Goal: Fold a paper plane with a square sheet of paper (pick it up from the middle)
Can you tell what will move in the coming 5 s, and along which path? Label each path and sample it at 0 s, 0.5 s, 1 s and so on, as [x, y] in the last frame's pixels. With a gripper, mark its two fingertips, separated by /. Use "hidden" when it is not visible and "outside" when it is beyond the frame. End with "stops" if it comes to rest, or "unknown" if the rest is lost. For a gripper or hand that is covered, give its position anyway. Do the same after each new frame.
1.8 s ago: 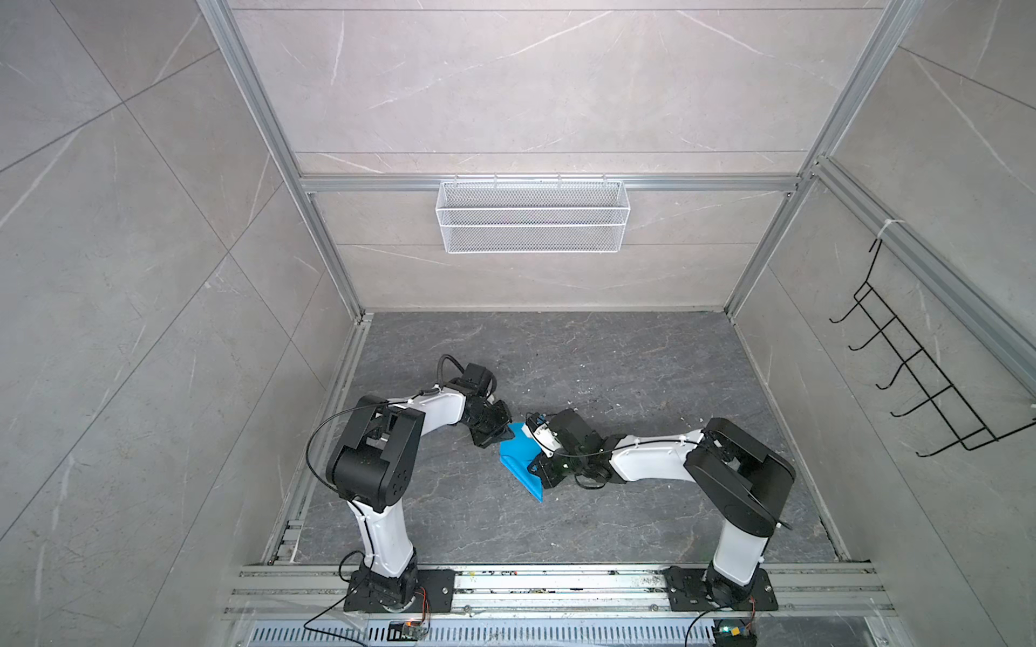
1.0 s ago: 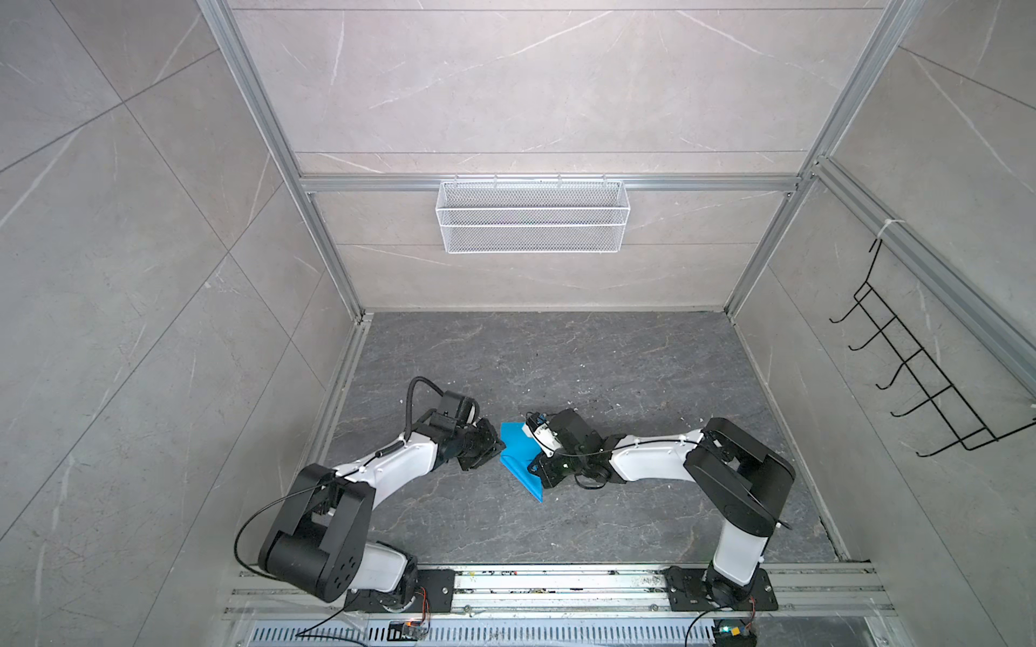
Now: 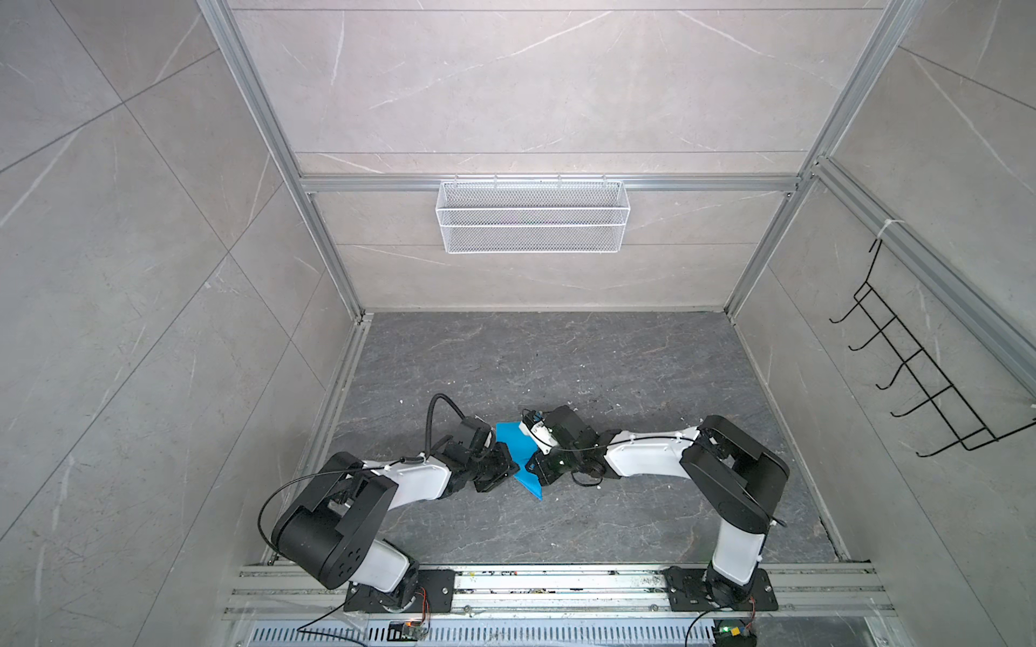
robot's left gripper: [519, 467]/[519, 467] [512, 449]/[513, 447] [510, 439]/[510, 439] [510, 439]/[510, 439] [510, 439]/[511, 439] [510, 439]/[511, 439] [510, 439]/[510, 439] [517, 465]/[519, 464] stops

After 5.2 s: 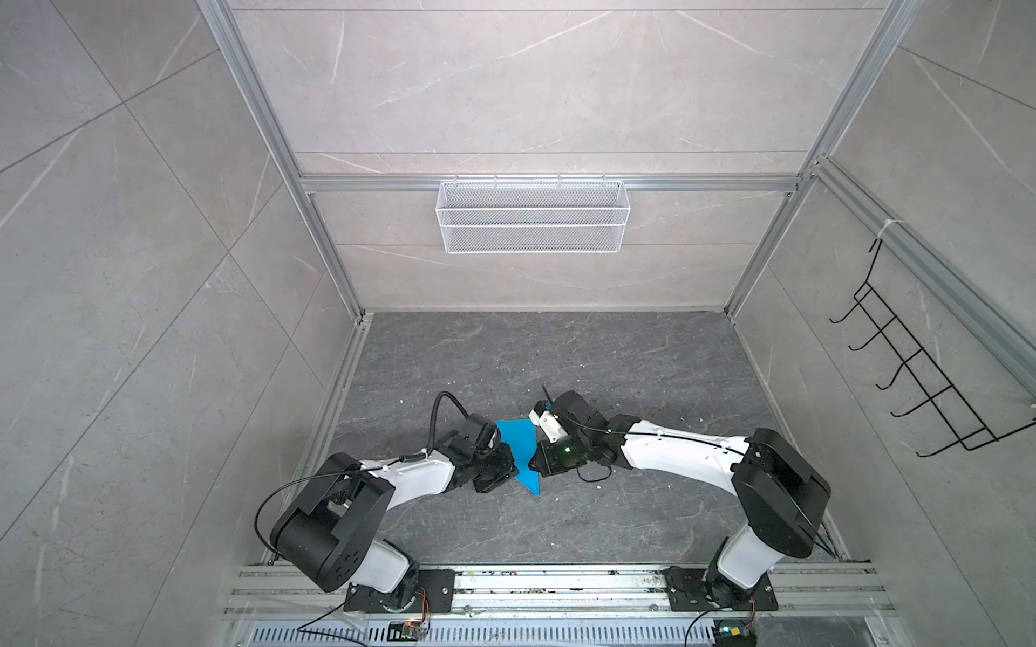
robot's left gripper: [516, 471]/[517, 470] [517, 470]/[517, 470] [517, 470]/[517, 470] [517, 470]/[517, 470] [517, 470]/[517, 470] [517, 470]/[517, 470] [517, 470]/[517, 469] [517, 470]/[518, 470] [513, 461]/[515, 461] [508, 465]/[509, 464] [496, 458]/[497, 458]
robot's right gripper: [530, 466]/[531, 466] [526, 481]/[527, 481] [523, 480]/[523, 480] [524, 481]/[525, 481] [527, 484]/[527, 484] [536, 494]/[537, 494] [532, 487]/[533, 487] stops

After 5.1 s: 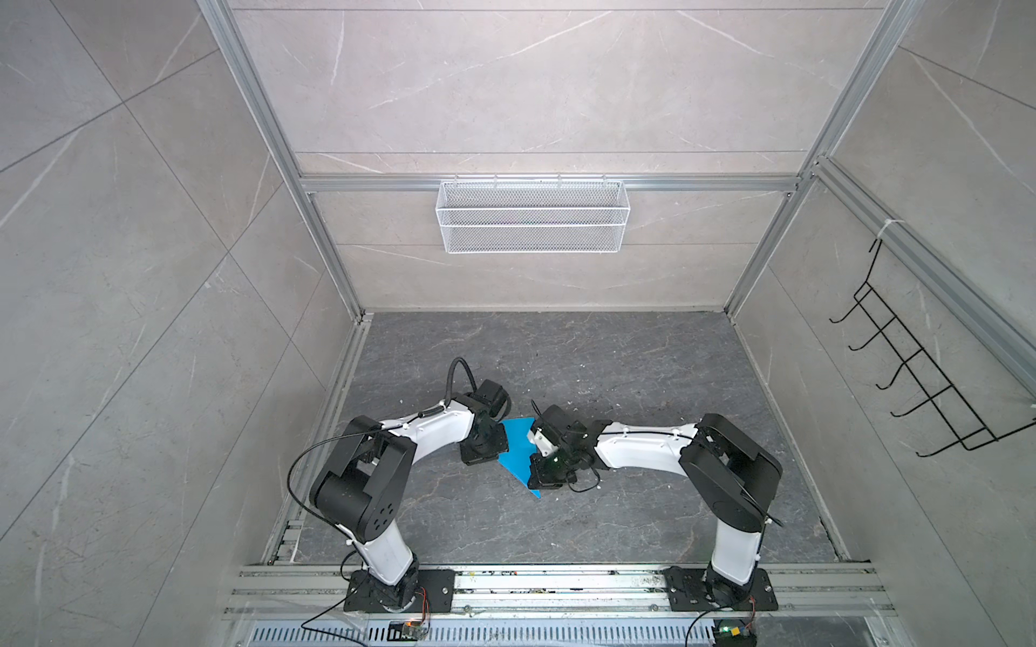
robot's left gripper: [492, 455]/[493, 455] [493, 448]/[497, 447] [515, 466]/[518, 464] [511, 459]/[513, 458] [516, 452]/[520, 450] [512, 454]/[513, 454] [512, 454]/[512, 454] [512, 454]/[512, 454] [511, 452]/[514, 451] [487, 437]/[514, 426] [488, 454]/[518, 437]
robot's right gripper: [530, 486]/[531, 486] [530, 485]/[531, 485] [535, 483]/[536, 483] [535, 483]/[536, 483] [536, 483]/[537, 483] [534, 482]/[534, 482] [522, 469]/[523, 469] [537, 483]/[538, 483] [547, 479]/[553, 479] [543, 447]/[561, 443] [529, 450]/[539, 447]

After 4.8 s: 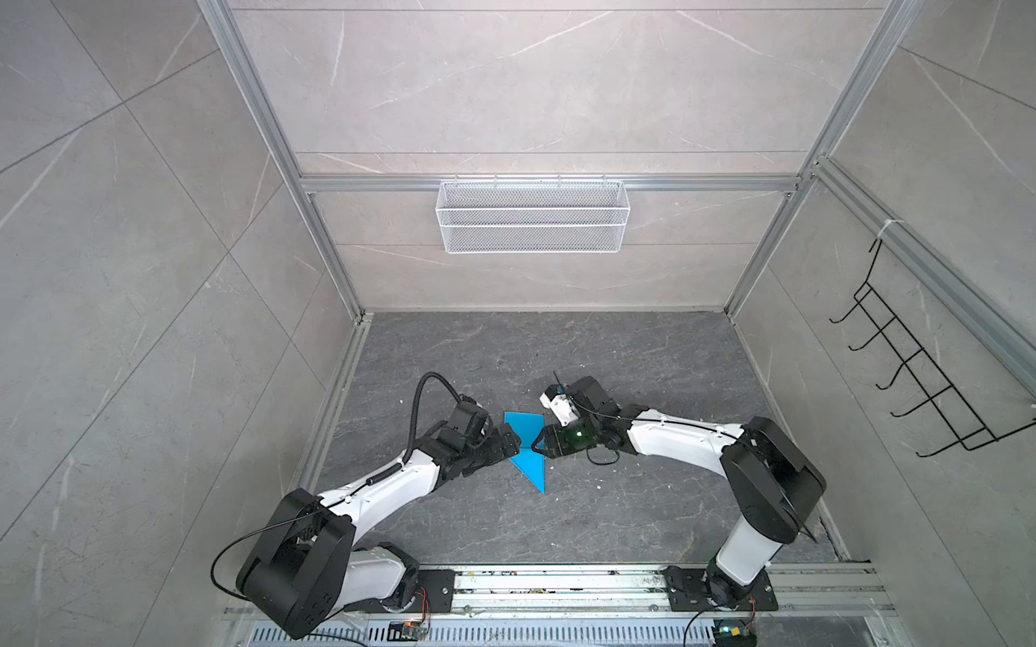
blue paper sheet: [526, 446] [527, 444] [532, 440] [537, 441] [541, 441] [541, 440] [544, 438] [547, 438] [548, 438] [540, 433] [507, 434]
robot's left gripper: [487, 454]/[519, 439] [490, 458]/[517, 441] [505, 457]/[525, 446] [515, 449]/[527, 442] [518, 445]/[530, 438] [519, 445]/[531, 437] [528, 441]/[537, 435] [532, 440]/[539, 436] [536, 438]/[539, 436] [529, 430]/[530, 430] [501, 429]/[501, 428]
robot's right gripper: [532, 448]/[546, 444] [534, 450]/[535, 450] [541, 445]/[541, 445] [545, 447]/[545, 447] [542, 448]/[548, 447] [546, 454]/[550, 453] [547, 451]/[551, 451] [551, 451]/[552, 450] [552, 451]/[553, 451] [554, 441]/[565, 440] [533, 447]/[547, 436]

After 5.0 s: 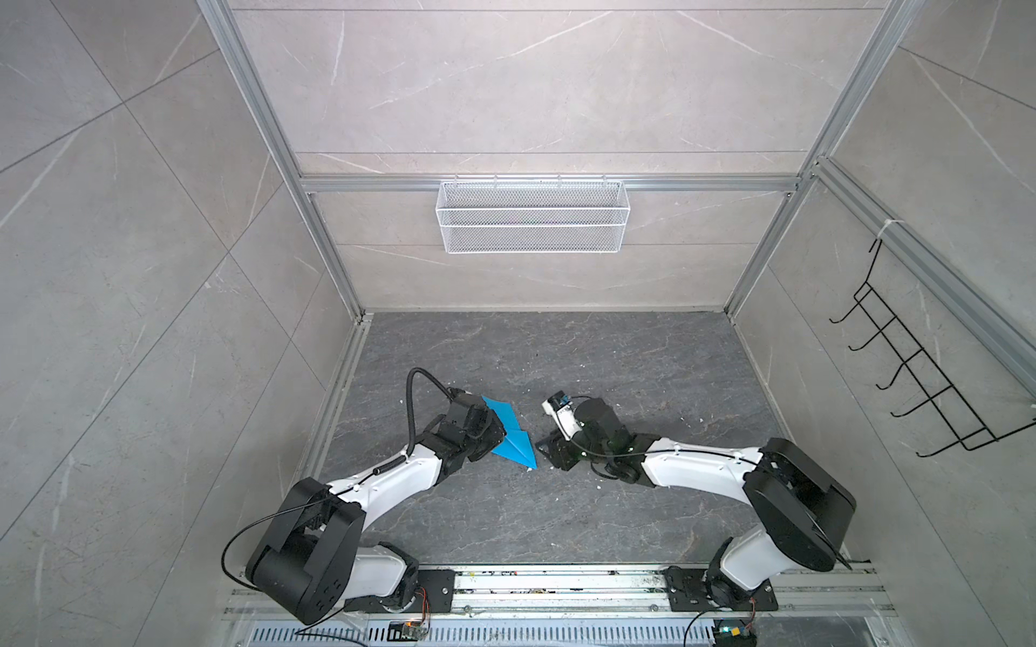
blue paper sheet: [507, 433] [505, 438] [502, 440] [496, 446] stops
robot's left gripper: [502, 427]/[502, 426] [496, 434]/[496, 434] [497, 436]/[497, 436] [482, 441]/[490, 430] [464, 447]/[477, 430] [467, 462]/[475, 450] [475, 462]/[480, 454] [478, 462]/[480, 459] [488, 452]/[488, 451] stops
robot's right gripper: [537, 445]/[551, 434] [518, 464]/[527, 449] [513, 464]/[518, 454] [517, 459]/[518, 459] [515, 467]/[516, 466] [512, 465]/[512, 464] stops

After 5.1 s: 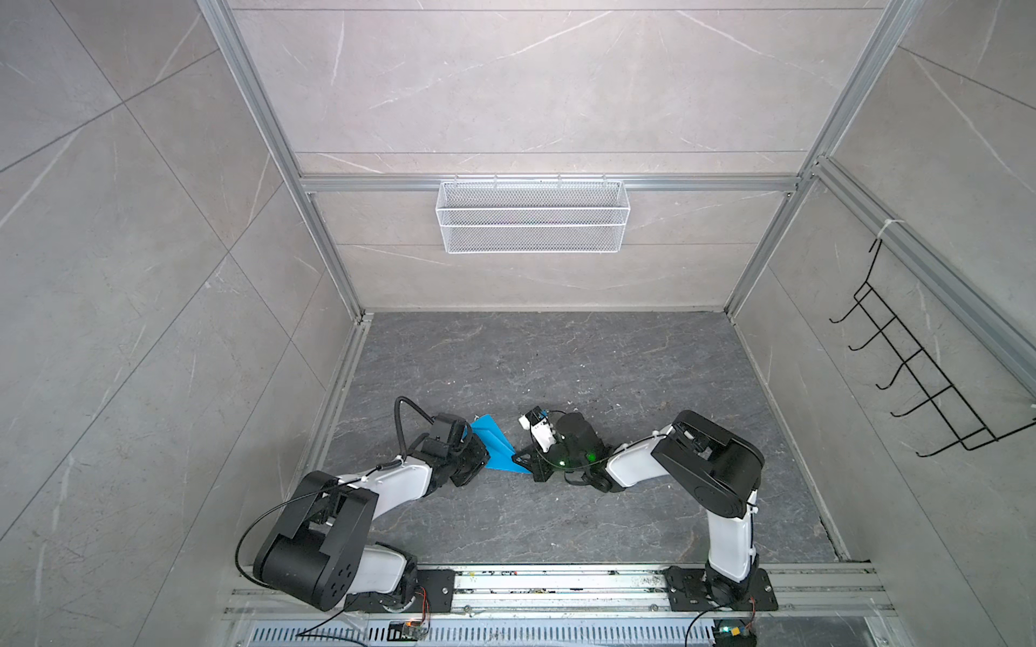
robot's left gripper: [489, 456]/[489, 456] [489, 456]/[489, 456] [489, 457]/[489, 457] [489, 458]/[489, 458] [489, 458]/[490, 457] [489, 458]/[490, 457] [489, 458]/[490, 457] [489, 458]/[489, 458] [487, 456]/[488, 454] [497, 446]/[500, 443] [501, 441]/[503, 438]

